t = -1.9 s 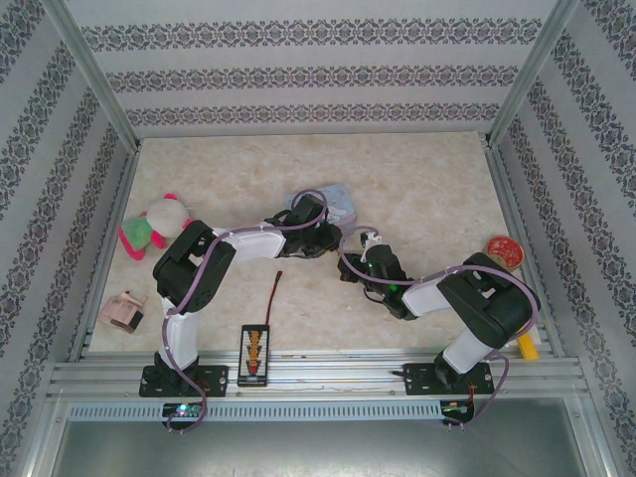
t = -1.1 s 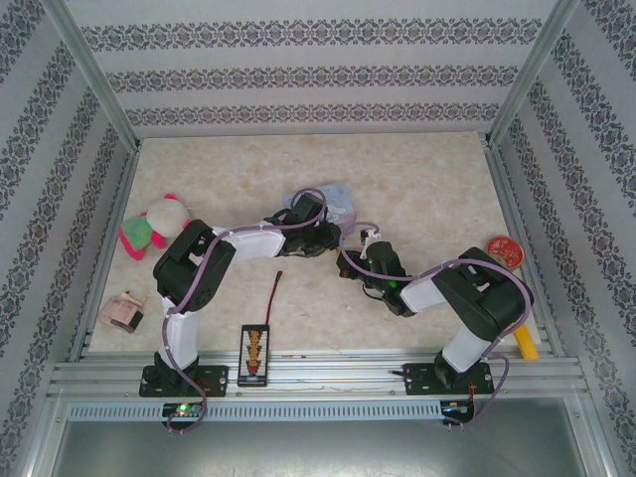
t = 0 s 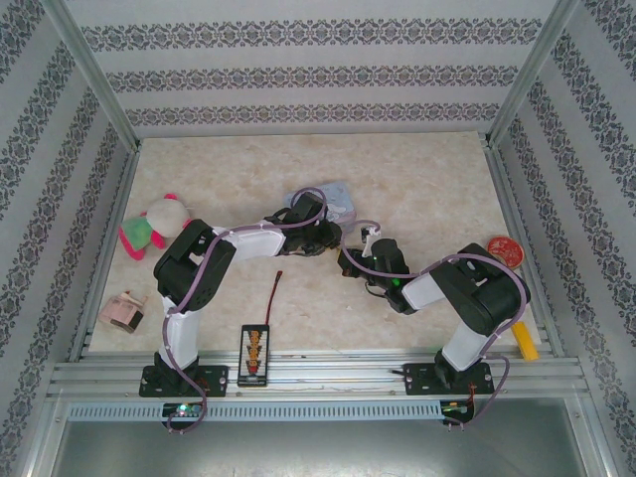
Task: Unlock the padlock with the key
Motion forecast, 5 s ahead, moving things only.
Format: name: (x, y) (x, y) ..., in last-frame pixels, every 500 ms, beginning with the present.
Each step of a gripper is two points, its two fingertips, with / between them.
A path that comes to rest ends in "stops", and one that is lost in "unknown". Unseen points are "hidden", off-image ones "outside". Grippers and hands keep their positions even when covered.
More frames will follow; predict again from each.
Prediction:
robot's left gripper: (333, 244)/(340, 240) (334, 244)/(341, 239) (334, 242)/(341, 238) (335, 242)/(342, 237) (335, 241)/(342, 237) (335, 242)/(342, 237) (335, 242)/(342, 237) (336, 242)/(342, 237) (331, 247)/(346, 237) (321, 242)/(337, 233) (322, 236)/(334, 228)

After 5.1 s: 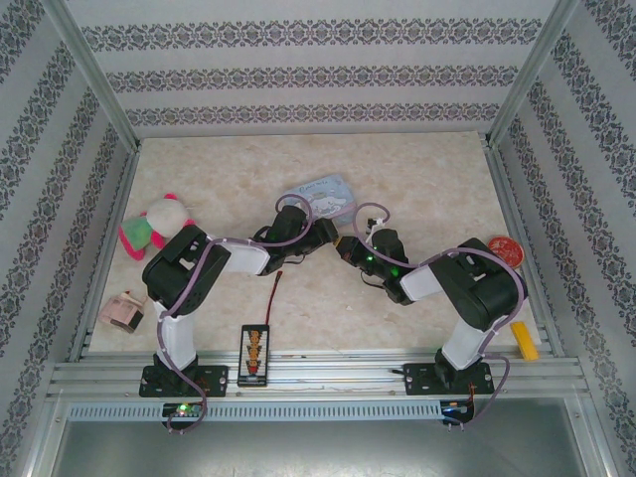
light blue cartoon tin box: (321, 204) (321, 202) (319, 201) (320, 202) (322, 207) (326, 212) (330, 217) stops
small black padlock: (333, 235) (332, 234) (331, 232) (330, 233) (330, 237) (331, 242) (332, 246) (332, 250) hidden hidden hidden
small silver key: (336, 243) (336, 242) (334, 241) (333, 242) (333, 248) (334, 253) (335, 257) (334, 261) hidden hidden hidden
robot's left gripper: (322, 237)/(334, 229) (325, 235)/(334, 228) (328, 231)/(333, 227) (328, 231)/(332, 229) (326, 240)/(328, 239) (328, 243)/(329, 242) (332, 249)/(333, 249) stops
robot's right gripper: (337, 242)/(338, 242) (337, 241)/(337, 241) (335, 239)/(335, 239) (336, 240)/(336, 240) (337, 248)/(337, 248) (336, 248)/(338, 251) (339, 251)/(343, 254) (342, 259)/(349, 258) (324, 261)/(335, 258) stops

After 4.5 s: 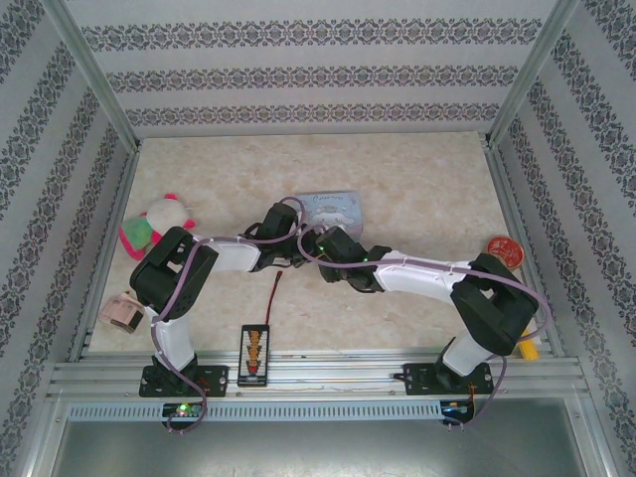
light blue cartoon tin box: (330, 218) (330, 218) (330, 218) (329, 218) (327, 215) (325, 213) (323, 212) (321, 206) stops
small black padlock: hidden hidden hidden hidden hidden hidden (327, 243) (330, 237) (332, 235) stops
robot's left gripper: (328, 250)/(328, 250) (328, 250)/(328, 250) (327, 250)/(328, 250) (328, 250)/(328, 250) (327, 249)/(328, 249) (327, 248)/(327, 248) (326, 246)/(326, 246) (320, 250)/(329, 244) (310, 252)/(332, 238) (293, 232)/(314, 217) (265, 204)/(295, 194)
robot's right gripper: (325, 264)/(336, 260) (327, 262)/(336, 259) (329, 261)/(338, 258) (328, 262)/(338, 259) (332, 261)/(333, 260) (332, 257)/(332, 257) (331, 255)/(331, 255) (331, 248)/(331, 248) (335, 243)/(336, 244) (334, 244)/(340, 247) (328, 236)/(343, 239)

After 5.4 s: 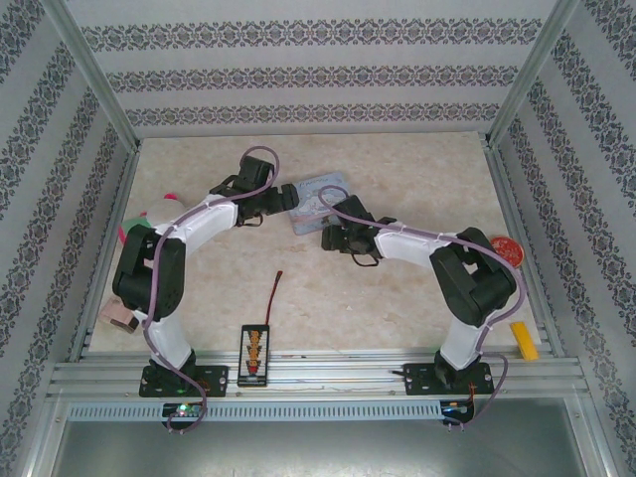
robot's left gripper: (260, 206)/(291, 199) (260, 205)/(291, 197) (261, 206)/(292, 199) (259, 211)/(290, 204) (263, 207)/(294, 204) (265, 204)/(296, 202) (266, 206)/(297, 203) (270, 210)/(301, 212) (269, 215)/(301, 216) stops

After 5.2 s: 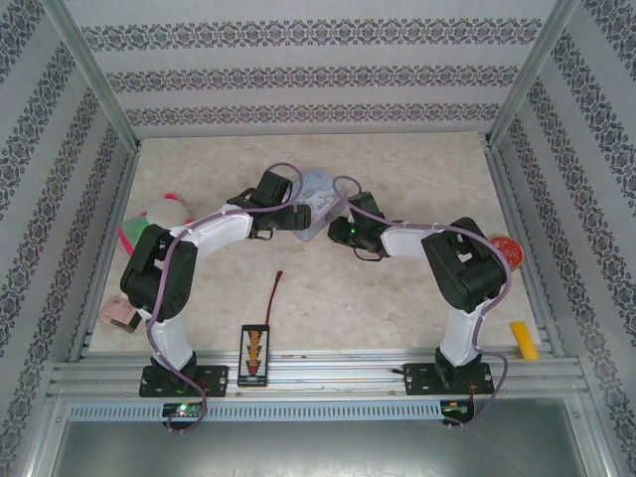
small black padlock: (333, 223) (333, 223) (333, 222) (333, 222) (332, 221) (332, 220) (332, 220) (334, 218) (344, 220) (362, 231) (379, 244)
small silver key: (334, 240) (333, 240) (332, 240) (331, 239) (331, 238) (331, 237) (330, 237) (330, 234) (339, 237) (358, 246) hidden
robot's left gripper: (271, 218)/(303, 219) (271, 218)/(303, 219) (270, 220)/(302, 220) (268, 217)/(301, 216) (269, 220)/(301, 218) (269, 220)/(301, 218) (269, 220)/(301, 218) (270, 220)/(302, 218) (271, 219)/(295, 215) (263, 213)/(285, 208) (264, 200)/(289, 189)
robot's right gripper: (332, 232)/(337, 234) (331, 230)/(336, 233) (330, 229)/(335, 232) (330, 229)/(335, 232) (330, 228)/(334, 231) (330, 227)/(334, 230) (330, 226)/(334, 229) (329, 220)/(333, 224) (340, 226)/(344, 230) (360, 241)/(365, 244) (391, 250)/(399, 251)

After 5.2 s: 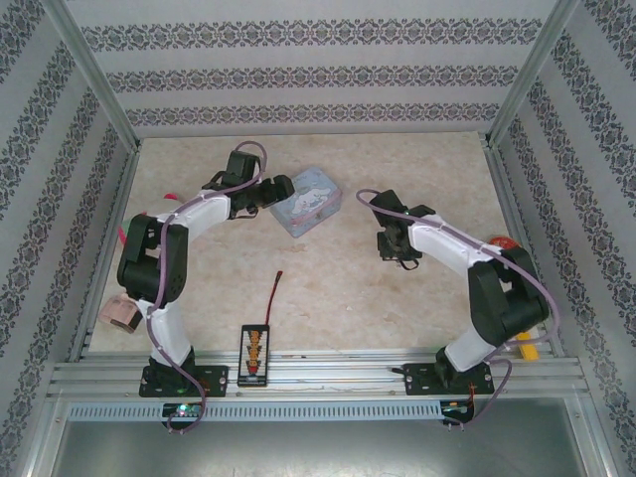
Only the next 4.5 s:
light blue cartoon tin box: (305, 202) (310, 202) (316, 202) stops
robot's left gripper: (268, 200)/(290, 190) (282, 187)/(301, 178) (282, 186)/(302, 175) (255, 182)/(280, 169) (211, 189)/(239, 175) (179, 215)/(213, 204) (181, 221)/(215, 215) (200, 210)/(233, 216) (204, 206)/(237, 214) (205, 221)/(237, 228)
robot's right gripper: (394, 253)/(401, 253) (392, 257)/(399, 257) (391, 258)/(398, 258) (384, 257)/(403, 256) (381, 228)/(416, 229) (409, 222)/(446, 228) (425, 212)/(461, 222) (417, 216)/(453, 219) (412, 213)/(449, 214) (412, 219)/(447, 218)

